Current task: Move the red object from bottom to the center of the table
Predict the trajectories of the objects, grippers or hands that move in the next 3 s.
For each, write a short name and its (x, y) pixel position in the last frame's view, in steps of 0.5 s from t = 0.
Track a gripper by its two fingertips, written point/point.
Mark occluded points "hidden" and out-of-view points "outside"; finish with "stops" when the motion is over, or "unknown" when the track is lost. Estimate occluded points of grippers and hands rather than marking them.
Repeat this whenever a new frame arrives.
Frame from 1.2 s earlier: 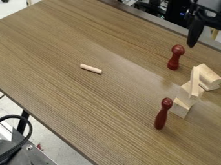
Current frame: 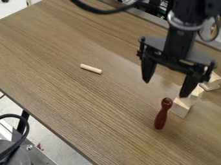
slender red wooden peg: (163, 114) (163, 114) (162, 113) (159, 111) (157, 110) (152, 77) (148, 57)
black robot gripper: (147, 83)/(182, 97) (150, 90)/(183, 106) (153, 94)/(181, 109) (154, 95)/(175, 107) (154, 96)/(168, 104) (149, 64)/(162, 70) (145, 45)/(158, 49)

